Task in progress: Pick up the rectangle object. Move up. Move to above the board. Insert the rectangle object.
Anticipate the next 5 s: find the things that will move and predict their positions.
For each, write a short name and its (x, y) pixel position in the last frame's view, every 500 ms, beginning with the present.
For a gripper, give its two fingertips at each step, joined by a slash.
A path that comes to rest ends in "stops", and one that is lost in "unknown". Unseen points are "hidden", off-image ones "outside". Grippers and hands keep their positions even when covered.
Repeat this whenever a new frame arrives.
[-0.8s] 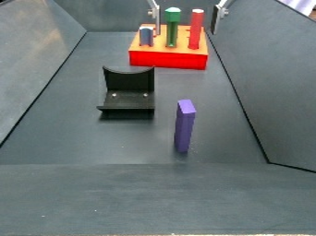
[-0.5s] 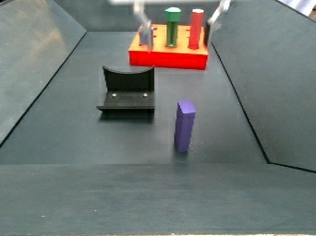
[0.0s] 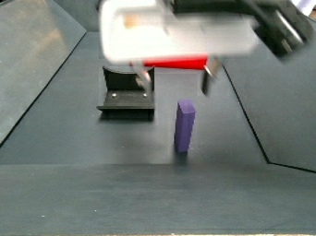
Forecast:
purple rectangular block: (184, 126) (185, 126) (187, 125) (189, 125) (193, 126) (194, 111) (199, 91) (205, 62) (199, 30) (190, 7) hidden
gripper: (155, 102)/(203, 97) (162, 128)/(208, 122) (173, 122)/(201, 119) (178, 121)/(198, 118) (182, 122)/(202, 119) (182, 107)/(204, 104) (186, 87)/(210, 84) (191, 55)/(218, 52) (186, 12)/(214, 10) outside outside

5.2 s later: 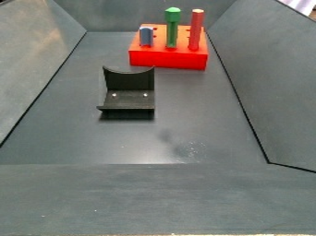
purple rectangular block: hidden hidden hidden hidden (156, 2) (156, 6) (156, 12) (154, 13) (152, 12) (152, 13) (154, 15)
gripper: outside outside outside outside outside outside (154, 5)/(157, 8) (153, 5)/(154, 8) (150, 5)/(149, 7) stops

